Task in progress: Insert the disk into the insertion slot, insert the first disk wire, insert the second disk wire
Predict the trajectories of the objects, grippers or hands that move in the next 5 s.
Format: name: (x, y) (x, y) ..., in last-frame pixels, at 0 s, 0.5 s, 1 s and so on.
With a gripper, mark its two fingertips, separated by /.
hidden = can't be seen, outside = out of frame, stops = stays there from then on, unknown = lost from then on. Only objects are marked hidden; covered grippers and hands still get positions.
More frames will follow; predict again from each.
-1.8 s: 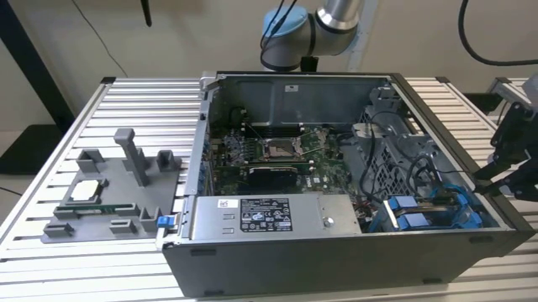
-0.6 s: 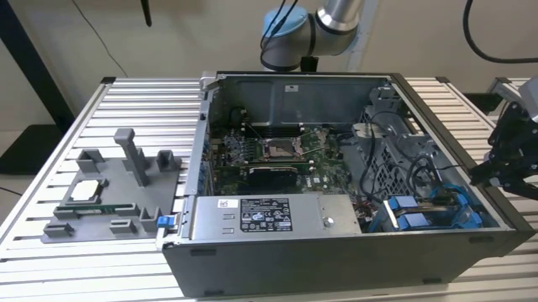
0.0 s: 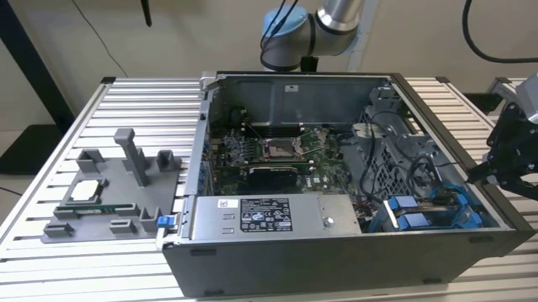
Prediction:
black disk wire: (437, 171) (434, 169) (430, 166) (426, 164) (421, 162) (415, 161) (409, 161) (408, 164) (408, 165) stops
gripper: (476, 178)/(476, 178) (469, 176)/(469, 176) (462, 171)/(462, 171) (455, 168)/(455, 168) (445, 166)/(445, 166) (433, 165)/(433, 165) (426, 168)/(426, 168) (426, 175)/(426, 175) (427, 183)/(427, 183) (427, 186)/(427, 186) (426, 187)/(426, 187)

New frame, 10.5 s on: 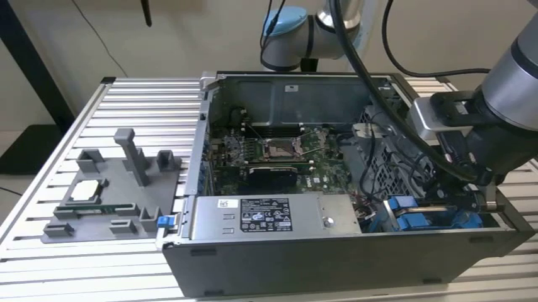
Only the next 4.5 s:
gripper: (433, 193)/(433, 193) (433, 194)/(433, 194) (432, 194)/(432, 194) (431, 196)/(431, 196) (424, 168)/(446, 223) (430, 158)/(453, 214) (437, 146)/(463, 203) (445, 134)/(473, 192) (450, 127)/(479, 185) (450, 126)/(479, 185)

